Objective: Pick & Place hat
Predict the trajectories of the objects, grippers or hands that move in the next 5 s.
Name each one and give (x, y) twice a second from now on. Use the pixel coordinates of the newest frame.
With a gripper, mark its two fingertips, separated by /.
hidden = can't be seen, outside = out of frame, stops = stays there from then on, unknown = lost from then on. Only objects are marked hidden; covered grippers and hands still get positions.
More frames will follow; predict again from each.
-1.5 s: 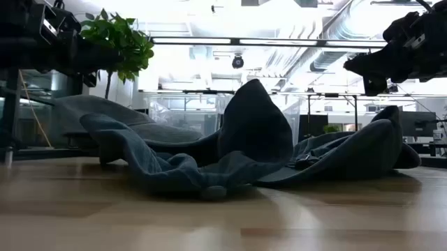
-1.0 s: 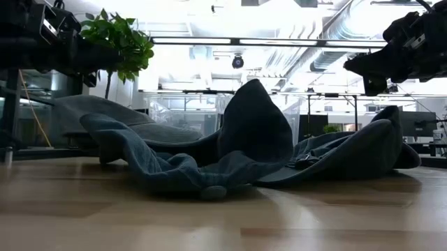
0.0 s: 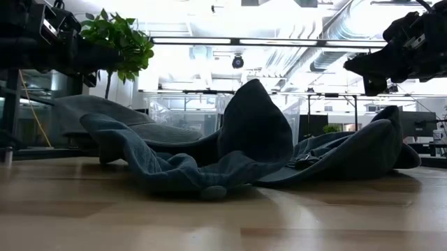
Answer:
robot's left gripper: (119, 44)/(119, 44) (119, 44)/(119, 44) (119, 44)/(119, 44) (119, 45)/(119, 45) (120, 46)/(120, 46) (122, 48)/(122, 47) (123, 61)/(122, 37) (110, 52)/(115, 27) (92, 70)/(112, 50) (63, 89)/(94, 73) (66, 104)/(97, 87)

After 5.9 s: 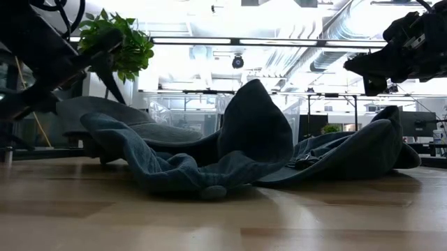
gray baseball cap: (124, 125) (130, 124) (133, 123) (141, 124) (144, 124) (147, 123) (149, 122) (159, 98) (166, 76) (163, 63) (160, 66)
robot's left gripper: (108, 114)/(132, 93) (124, 108)/(145, 84) (129, 102)/(148, 80) (139, 111)/(158, 91) (146, 119)/(166, 100) (149, 115)/(161, 105) (163, 95)/(163, 95) (164, 59)/(164, 59) (166, 30)/(166, 30) (170, 13)/(170, 13) (170, 14)/(170, 14)

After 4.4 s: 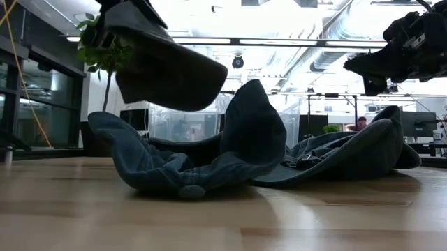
gray baseball cap: (164, 62) (160, 66) (160, 66) (162, 63) (166, 60) (174, 54) (180, 50) (189, 44) (192, 40) (192, 39) (200, 42)
robot's left gripper: (170, 14)/(170, 14) (170, 14)/(170, 14) (170, 14)/(170, 14) (173, 9)/(173, 9) (177, 3)/(177, 3) outside outside outside outside outside outside
robot's right gripper: (345, 66)/(345, 66) (345, 63)/(345, 63) (340, 64)/(340, 64) (320, 61)/(316, 62) (286, 65)/(278, 55) (233, 68)/(228, 58) (228, 63)/(221, 49) (217, 43)/(214, 33) (212, 39)/(211, 37) (212, 41)/(212, 41) (216, 50)/(216, 50)

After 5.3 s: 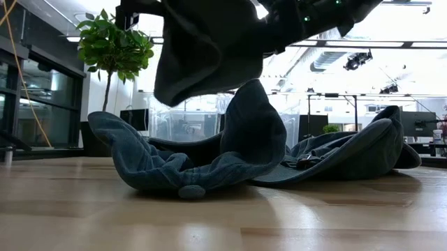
gray baseball cap: (209, 45) (227, 45) (247, 39) (268, 25) (264, 58) (260, 80) (260, 94) (261, 102) (263, 109) (265, 117) (264, 123)
robot's left gripper: outside outside outside outside (172, 24)/(183, 12) (181, 50)/(186, 34) (187, 56)/(190, 40) (189, 51)/(191, 34) (190, 49)/(190, 31) stops
robot's right gripper: (229, 52)/(229, 52) (247, 57)/(247, 57) (276, 38)/(276, 38) (289, 19)/(289, 19) (279, 53)/(279, 54) (272, 76)/(272, 76) (278, 85)/(278, 85) (277, 103)/(277, 103) (275, 105)/(275, 105) (271, 106)/(271, 106) (270, 110)/(271, 111)

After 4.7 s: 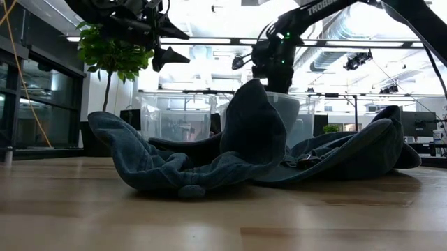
robot's left gripper: (190, 47)/(190, 29) (190, 47)/(190, 28) (190, 47)/(190, 28) (190, 43)/(189, 22) (188, 41)/(186, 16) (186, 30)/outside (149, 70)/(173, 46) (149, 108)/(172, 97) (153, 129)/(176, 116) (164, 139)/(186, 122) (174, 146)/(195, 127)
robot's right gripper: (274, 112)/(274, 113) (267, 103)/(268, 104) (257, 79)/(259, 80) (250, 63)/(249, 67) (254, 53)/(251, 58) (263, 20)/(260, 26) (279, 13)/(278, 17) (309, 38)/(308, 44) (333, 56)/(334, 63) (332, 64)/(332, 70) (329, 65)/(330, 70)

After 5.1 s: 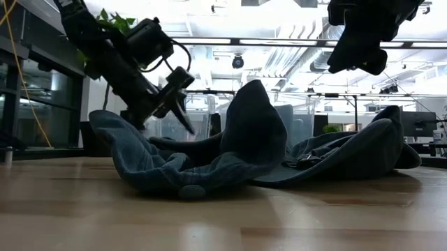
crumpled blue denim cap: (194, 148) (194, 148) (193, 149) (206, 150) stops
blue-gray baseball cap: (214, 149) (215, 148) (219, 146) (234, 135) (243, 123) (242, 122) (242, 122) (245, 119) (250, 115) (254, 112) (266, 102)
blue cap with metal buckle: (337, 151) (337, 151) (340, 151) (357, 153) (366, 155) stops
robot's left gripper: (179, 142)/(200, 122) (181, 139)/(196, 124) (188, 132)/(189, 131) (208, 107)/(208, 107) (215, 88)/(215, 88) (216, 81)/(216, 80) (217, 80)/(217, 80) (222, 75)/(222, 75) (228, 72)/(228, 72) (229, 72)/(229, 72) (240, 59)/(240, 59)
robot's right gripper: (329, 65)/(330, 71) (327, 66)/(328, 71) (327, 66)/(328, 71) (330, 65)/(331, 71) (335, 63)/(334, 69) (337, 47)/(331, 54) (302, 63)/(295, 66) (282, 52)/(261, 59) (223, 76)/(218, 70) (219, 79)/(223, 64) (226, 82)/(232, 67)

